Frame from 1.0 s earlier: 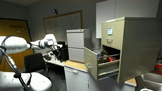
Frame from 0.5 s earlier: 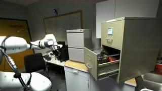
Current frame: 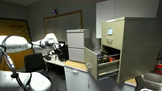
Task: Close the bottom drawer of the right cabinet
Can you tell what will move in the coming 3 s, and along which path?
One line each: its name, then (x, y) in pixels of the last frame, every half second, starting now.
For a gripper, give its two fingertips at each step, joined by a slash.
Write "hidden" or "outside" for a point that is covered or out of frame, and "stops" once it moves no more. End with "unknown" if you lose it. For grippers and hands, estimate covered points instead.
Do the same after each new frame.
beige metal filing cabinet drawer: (101, 62) (101, 62) (101, 62) (106, 61) (111, 60) (113, 60) (115, 59)
gripper: (64, 61)/(61, 60) (72, 55)/(72, 55) (83, 53)/(83, 53) (93, 52)/(93, 52) (102, 48)/(102, 48) (107, 46)/(107, 46) (109, 46)/(109, 46)

